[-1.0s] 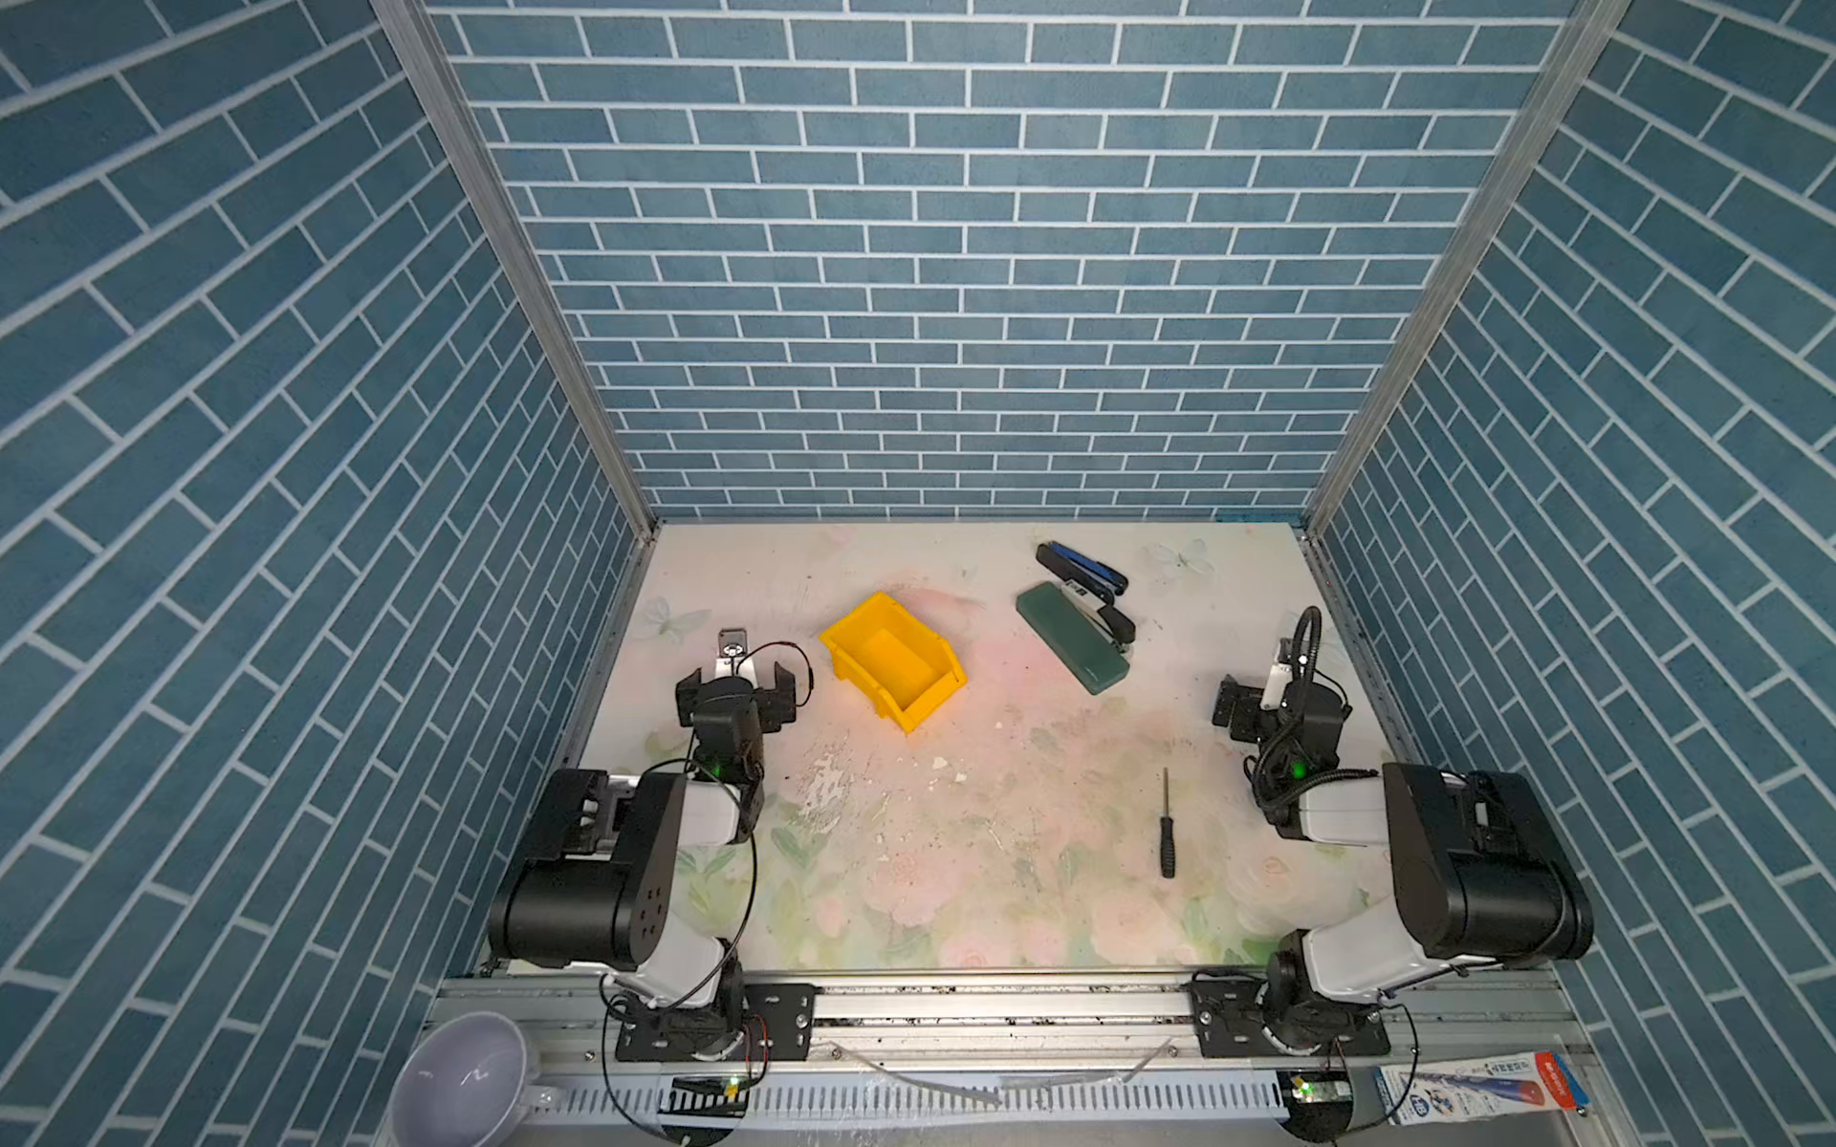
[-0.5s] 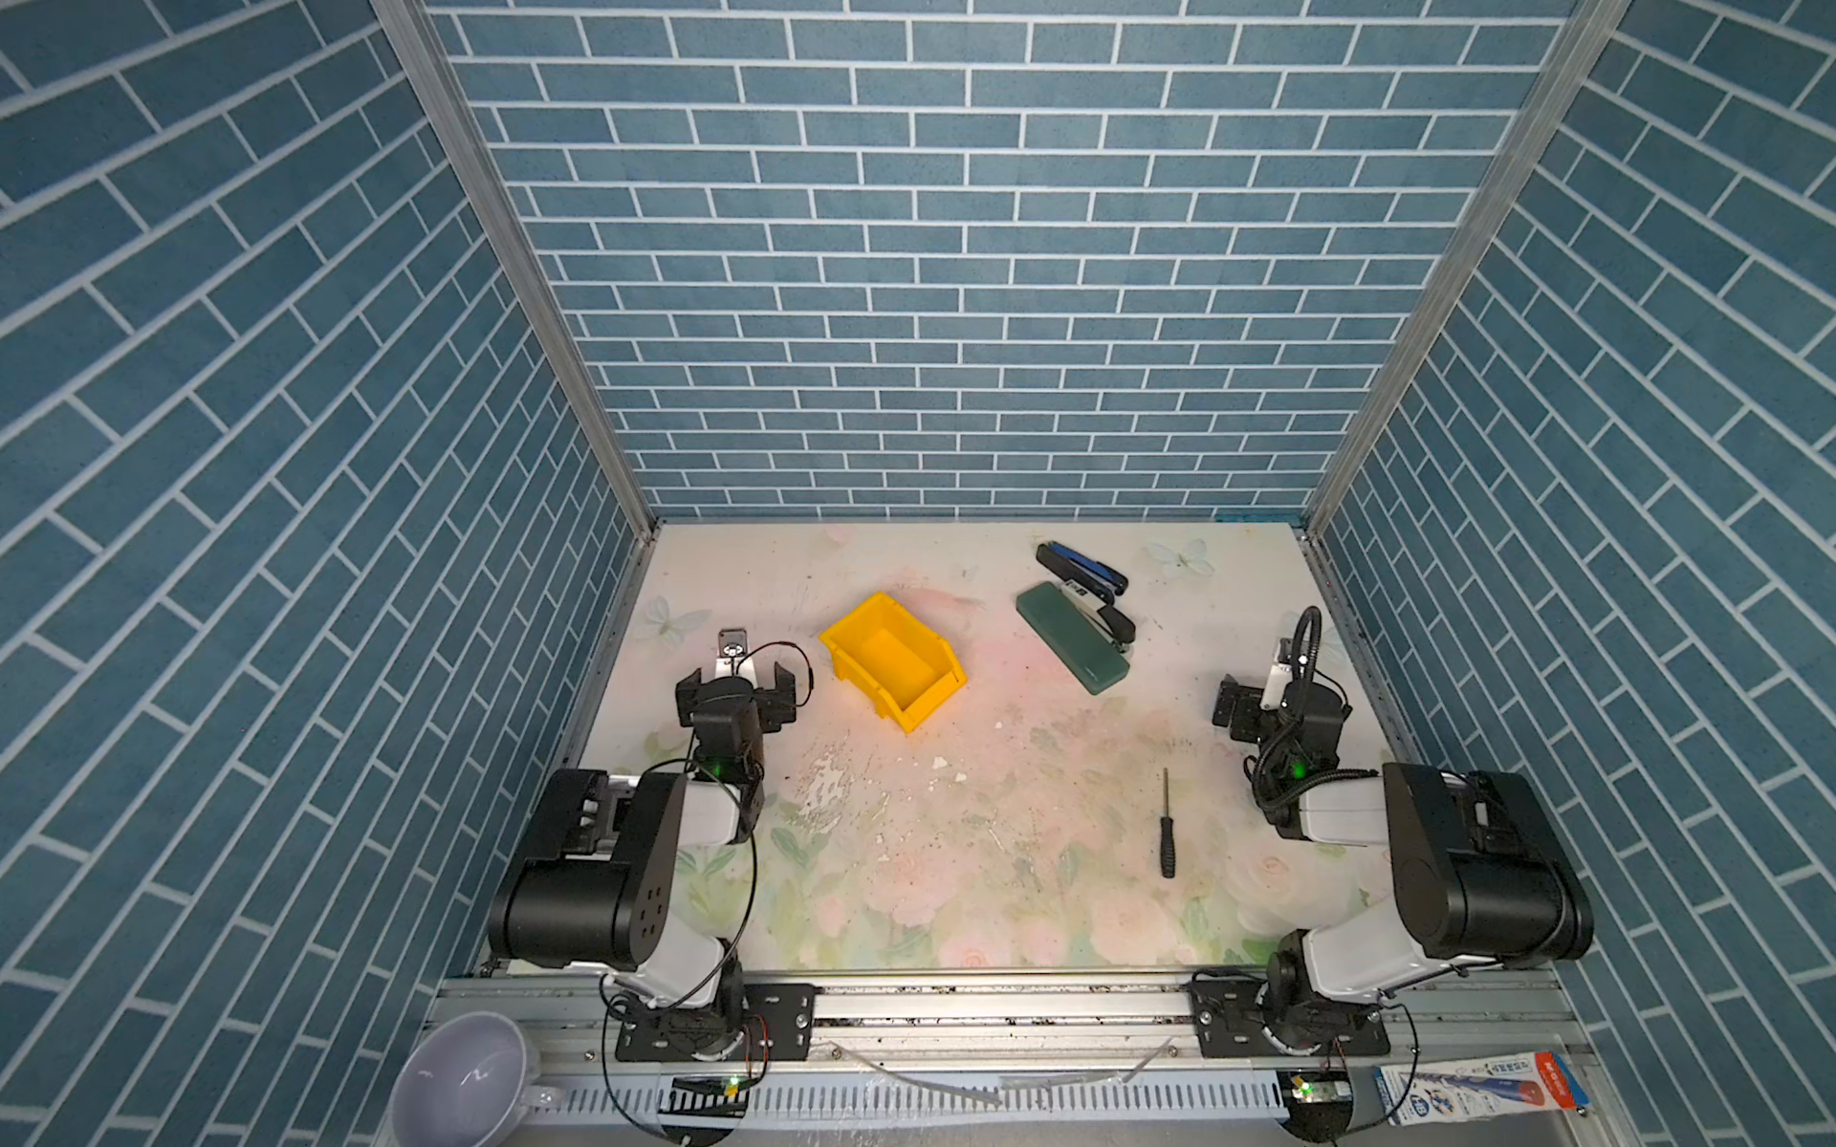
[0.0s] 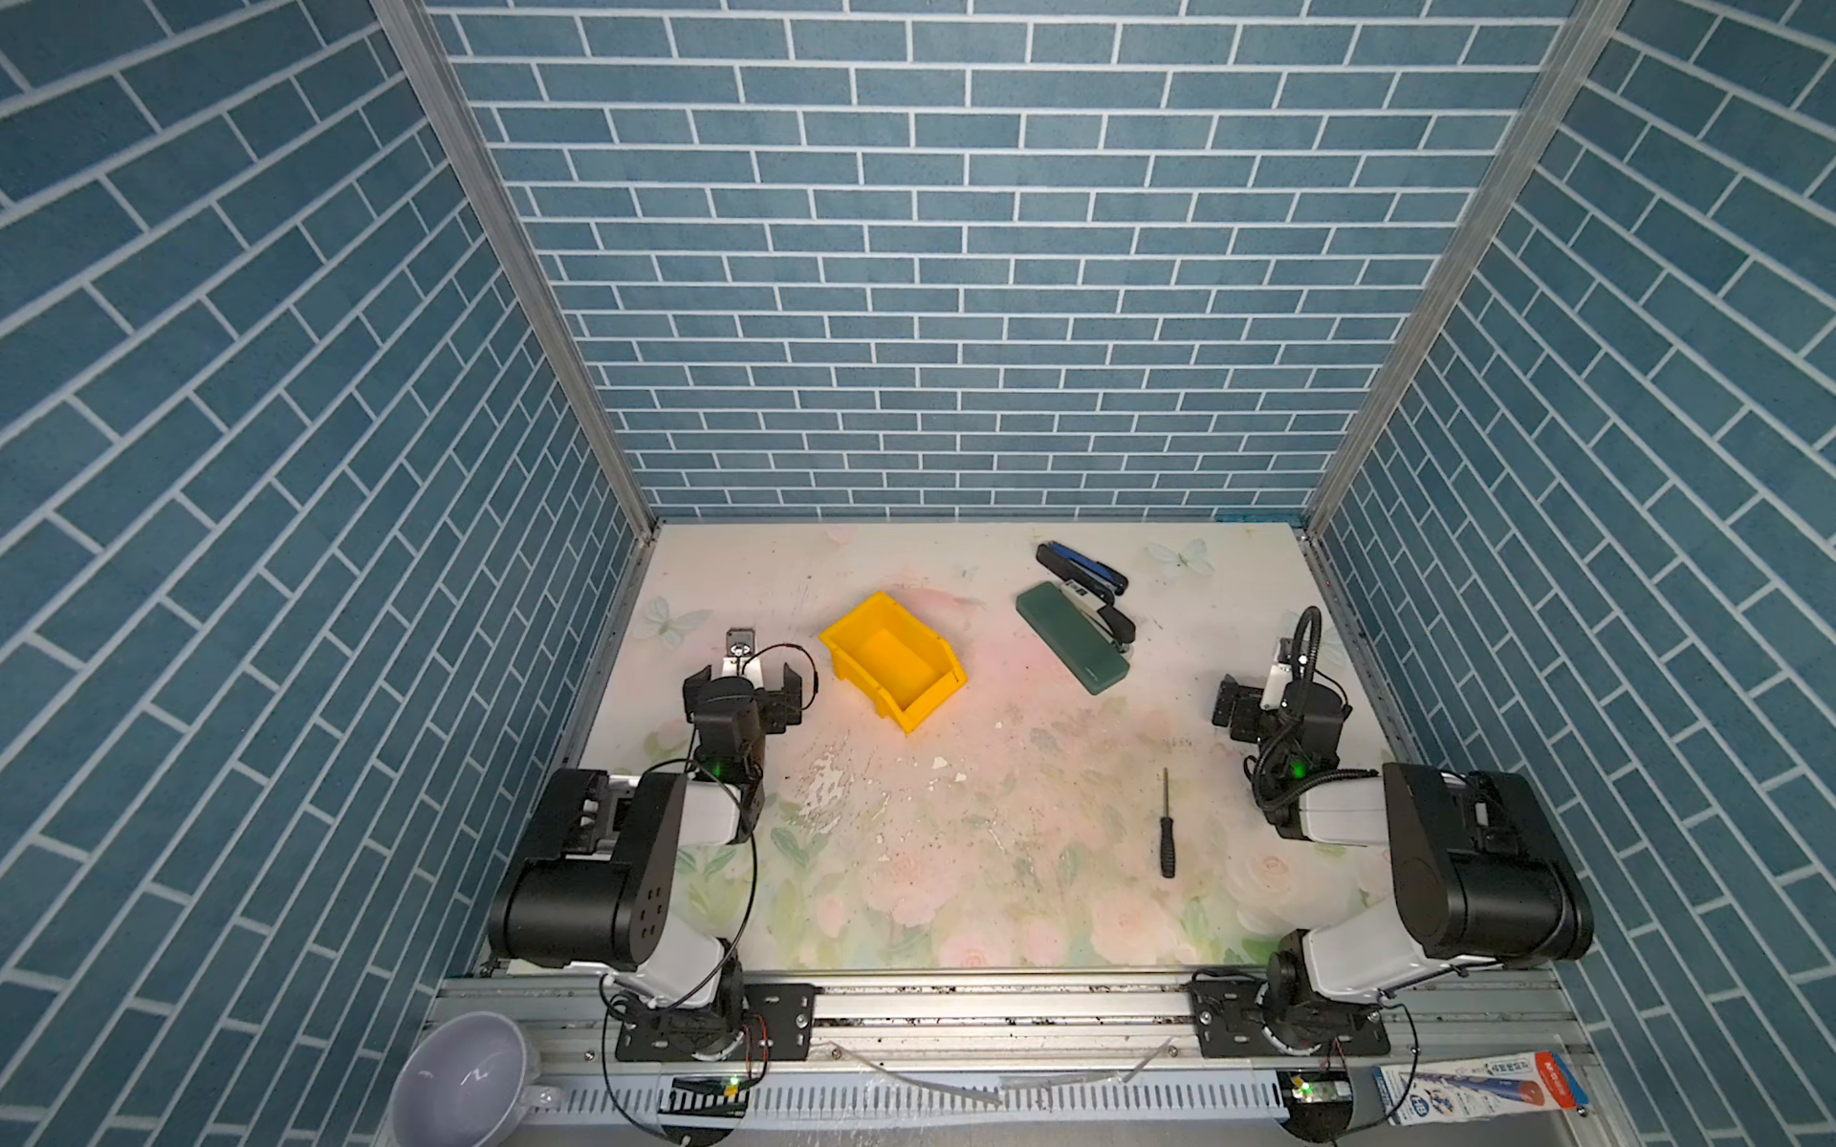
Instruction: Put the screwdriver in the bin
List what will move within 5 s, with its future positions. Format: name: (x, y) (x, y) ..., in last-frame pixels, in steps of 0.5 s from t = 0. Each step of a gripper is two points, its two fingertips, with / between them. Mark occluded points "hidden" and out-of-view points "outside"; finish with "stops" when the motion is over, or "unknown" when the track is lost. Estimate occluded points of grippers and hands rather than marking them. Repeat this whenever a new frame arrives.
black-handled screwdriver: (1168, 823) (1168, 823) (1168, 823) (1168, 823) (1168, 823) (1165, 820) (1151, 791) (1108, 698) (1056, 662) (1041, 657) (1036, 654)
left gripper: (703, 671)/(792, 668) (734, 628)/(823, 642) (918, 682)/(944, 740) (981, 751)/(1001, 826) (993, 771)/(1013, 843) (990, 771)/(1013, 843) (971, 761)/(1018, 798) (960, 723)/(1014, 742) (1027, 682)/(1064, 708) (1041, 691)/(1056, 703) (1038, 691)/(1053, 697)
right gripper: (1225, 682)/(1308, 685) (1239, 662)/(1320, 674) (1199, 703)/(1262, 728) (1165, 777)/(1199, 797) (1159, 794)/(1179, 803) (1156, 792)/(1171, 798) (1145, 762)/(1157, 768) (1102, 672)/(1113, 679) (1047, 637)/(1056, 645) (1033, 637)/(1041, 645) (1027, 631)/(1036, 642)

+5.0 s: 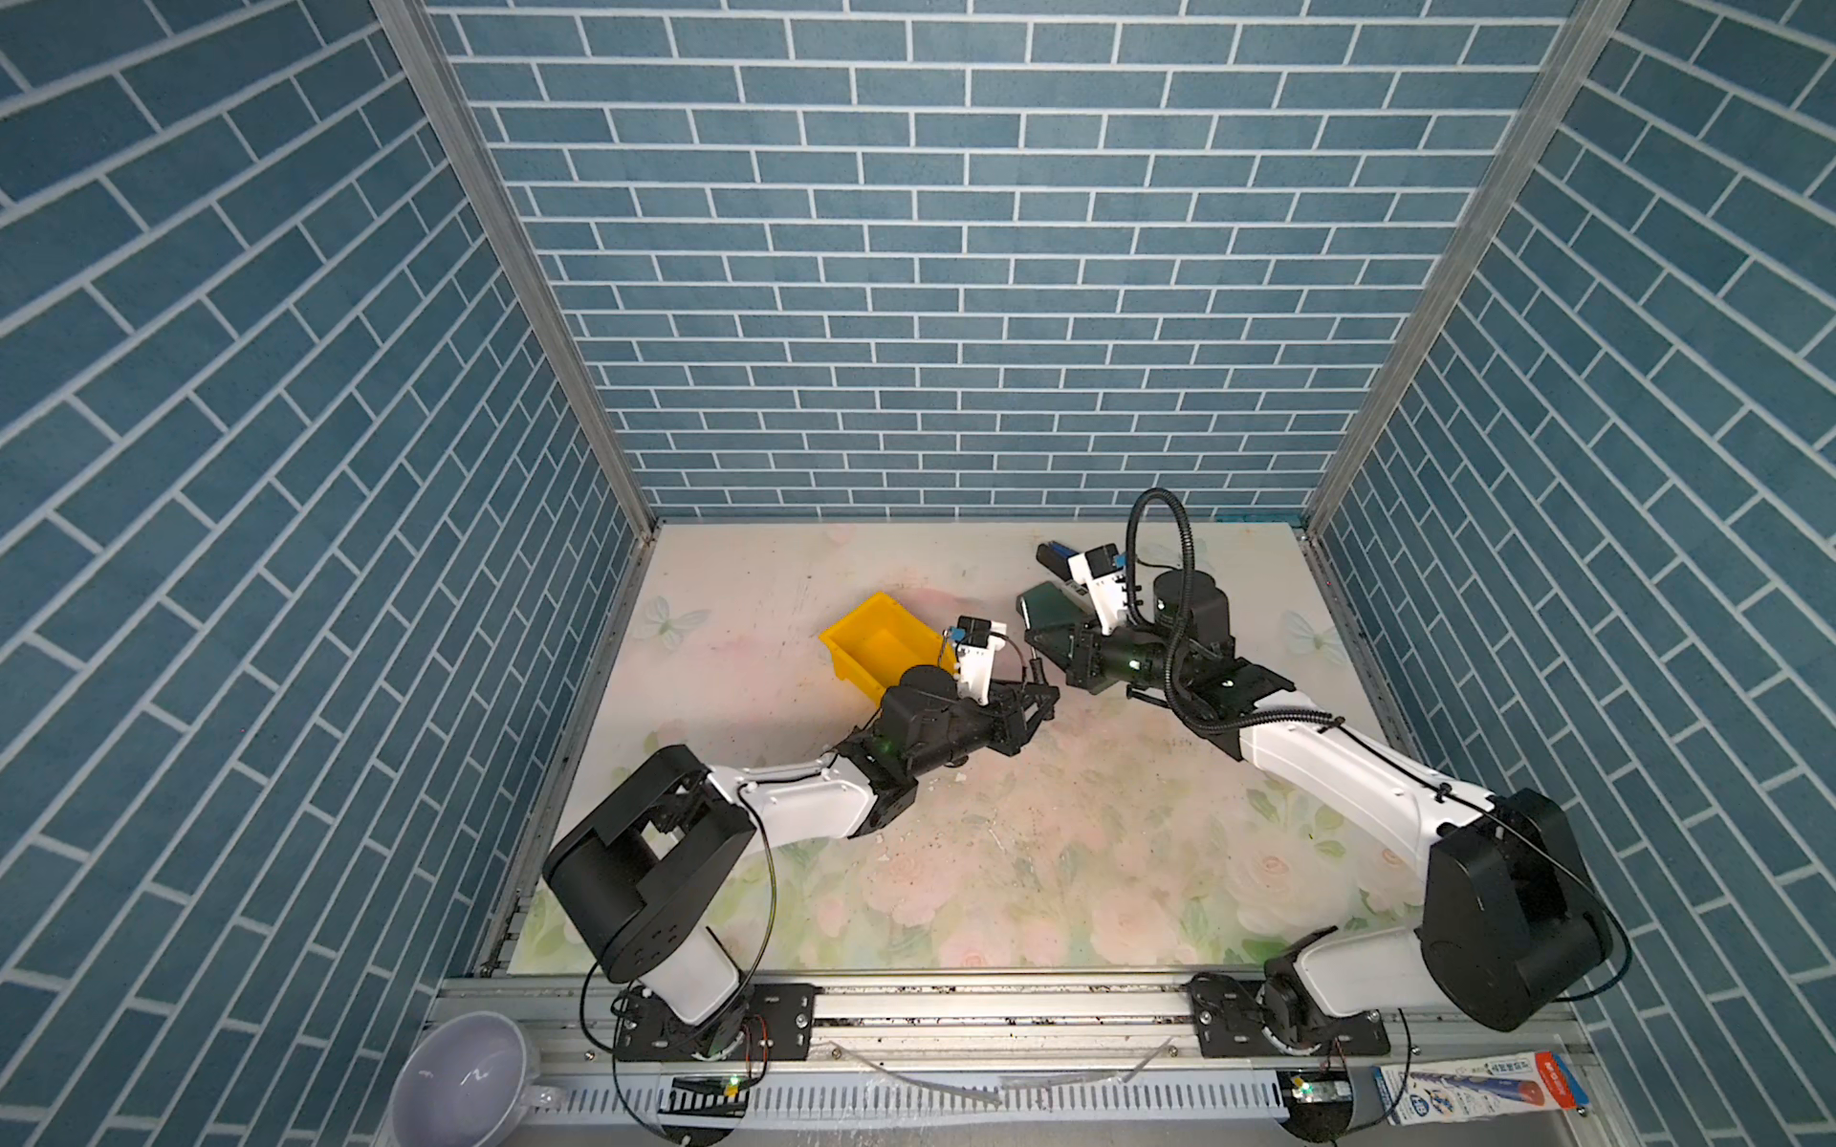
black-handled screwdriver: (1036, 654) (1027, 651) (921, 622) hidden hidden hidden hidden (886, 665) stops
left gripper: (1038, 691)/(1053, 697) (1030, 688)/(1044, 694) (927, 651)/(941, 657) (889, 637)/(904, 639) (886, 668)/(901, 671) (883, 677)/(899, 679) (875, 665)/(912, 665) (878, 608)/(938, 605) (804, 633)/(874, 635) (735, 654)/(822, 654) (713, 664)/(802, 660)
right gripper: (1027, 631)/(1036, 642) (1018, 634)/(1041, 660) (984, 665)/(1030, 708) (967, 694)/(1018, 734) (970, 694)/(1021, 734) (970, 694)/(1021, 734) (977, 686)/(1027, 728) (1015, 648)/(1056, 697) (1137, 627)/(1172, 672) (1195, 645)/(1256, 667) (1217, 669)/(1294, 680)

